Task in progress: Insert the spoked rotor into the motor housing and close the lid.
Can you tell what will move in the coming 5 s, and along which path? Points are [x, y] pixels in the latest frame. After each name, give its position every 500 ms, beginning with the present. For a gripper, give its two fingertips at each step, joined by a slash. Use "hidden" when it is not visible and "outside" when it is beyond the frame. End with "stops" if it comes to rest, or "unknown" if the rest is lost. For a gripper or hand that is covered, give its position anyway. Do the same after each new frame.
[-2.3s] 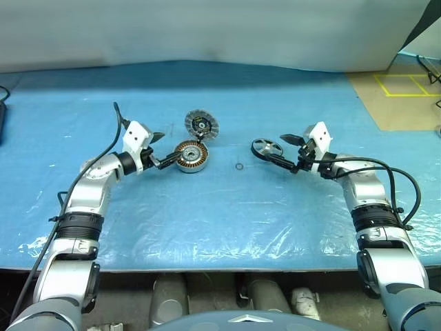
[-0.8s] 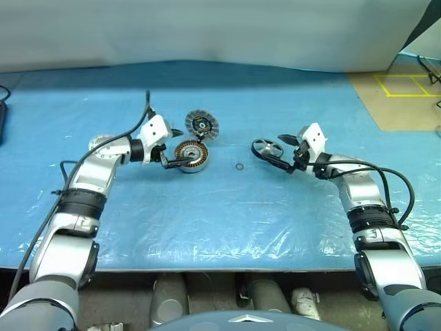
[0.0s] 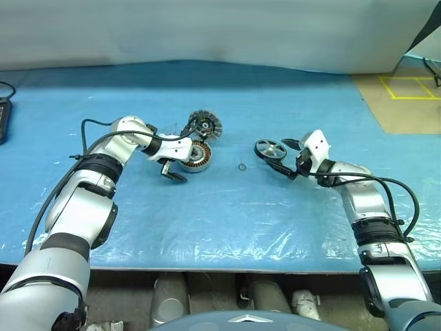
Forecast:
motor housing with copper coils: [195, 157] [196, 157] [201, 162] [210, 176] [215, 189] [218, 193] stops
round silver motor lid: [205, 125] [207, 127] [212, 131] [219, 143] [223, 153] [224, 157] [222, 157] stops
left gripper: [193, 151]/[187, 181] [196, 152]/[190, 177] [202, 156]/[196, 179] [212, 170]/[206, 192] [219, 183]/[214, 205] [220, 184]/[217, 208] [214, 175]/[215, 203] [205, 168]/[210, 199] [200, 165]/[206, 196] [194, 163]/[202, 192] [193, 163]/[200, 192]
right gripper: [280, 141]/[265, 161] [284, 140]/[268, 159] [286, 138]/[269, 159] [287, 138]/[270, 158] [286, 138]/[270, 158] [282, 140]/[266, 160] [271, 144]/[256, 164] [260, 150]/[246, 171] [252, 156]/[242, 171] [243, 162]/[238, 172] [238, 163]/[233, 171]

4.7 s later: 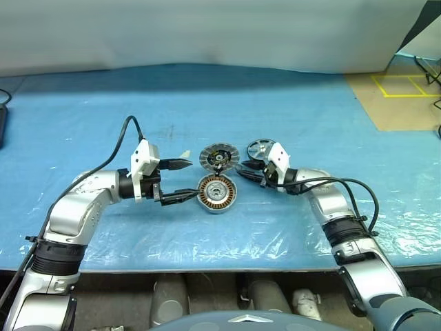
small metal ring washer: [238, 168] [238, 168] [238, 168] [246, 169] [254, 170] [227, 177] [216, 185] [214, 186] [214, 188] [215, 188] [220, 189]
left gripper: [193, 163]/[201, 192] [192, 163]/[200, 192] [192, 163]/[199, 192] [194, 167]/[202, 196] [197, 170]/[205, 199] [194, 182]/[201, 214] [192, 184]/[200, 214] [192, 183]/[199, 213] stops
right gripper: [240, 163]/[236, 171] [236, 163]/[231, 171] [236, 163]/[231, 171] [244, 164]/[240, 172] [253, 166]/[250, 173] [225, 173]/[224, 181] [214, 180]/[212, 188] [212, 182]/[211, 190] [211, 183]/[210, 191] [211, 181]/[210, 193] [213, 174]/[208, 200]

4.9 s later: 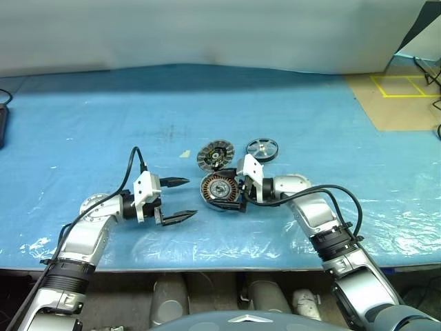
right gripper: [213, 173]/[207, 201] [214, 177]/[210, 196] [215, 181]/[213, 191] [216, 184]/[215, 188] [217, 185]/[216, 189] [218, 186]/[217, 190] [233, 172]/[231, 177] [252, 153]/[249, 161] [266, 137]/[261, 147] [266, 143]/[261, 153] [265, 149]/[261, 158]

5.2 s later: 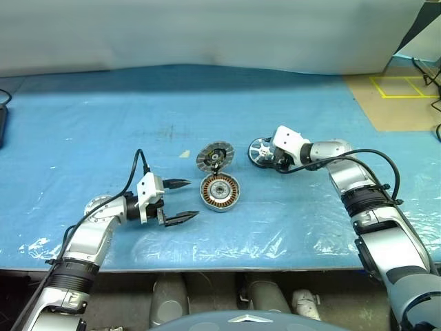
spoked rotor with black rim: [263, 152] [261, 156] [256, 161] [243, 174] [230, 179] [224, 182] [224, 185] [220, 190] stops
right gripper: [265, 151]/[260, 161] [264, 152]/[259, 162] [260, 155]/[257, 165] [246, 165]/[245, 179] [233, 171]/[233, 183] [226, 173]/[226, 186] [227, 173]/[227, 189] [227, 168]/[227, 197] [219, 176]/[219, 193] [212, 185]/[211, 189] [223, 162]/[223, 165]

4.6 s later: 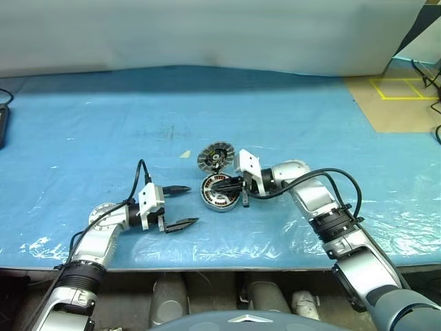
round silver motor lid: [216, 157] [213, 157] [212, 157] [215, 172] [218, 187] stops
right gripper: [212, 185]/[211, 189] [226, 156]/[226, 159] [229, 128]/[229, 130] [223, 153]/[222, 157] [216, 179]/[215, 183] [214, 182]/[213, 191] [215, 178]/[213, 194] [215, 175]/[213, 197] [216, 173]/[213, 199] stops

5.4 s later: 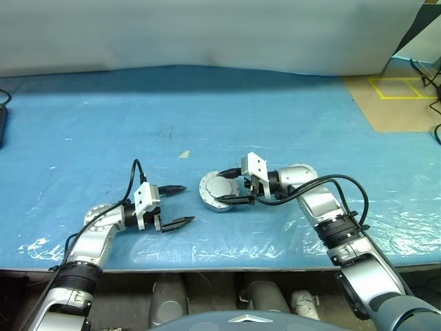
left gripper: [187, 188]/[196, 217] [187, 188]/[195, 217] [187, 189]/[195, 219] [187, 191]/[195, 219] [187, 189]/[196, 217] [187, 171]/[200, 194] [185, 169]/[199, 191] [187, 164]/[201, 183] [194, 172]/[201, 181] [201, 181]/[203, 184] [202, 182]/[203, 185]

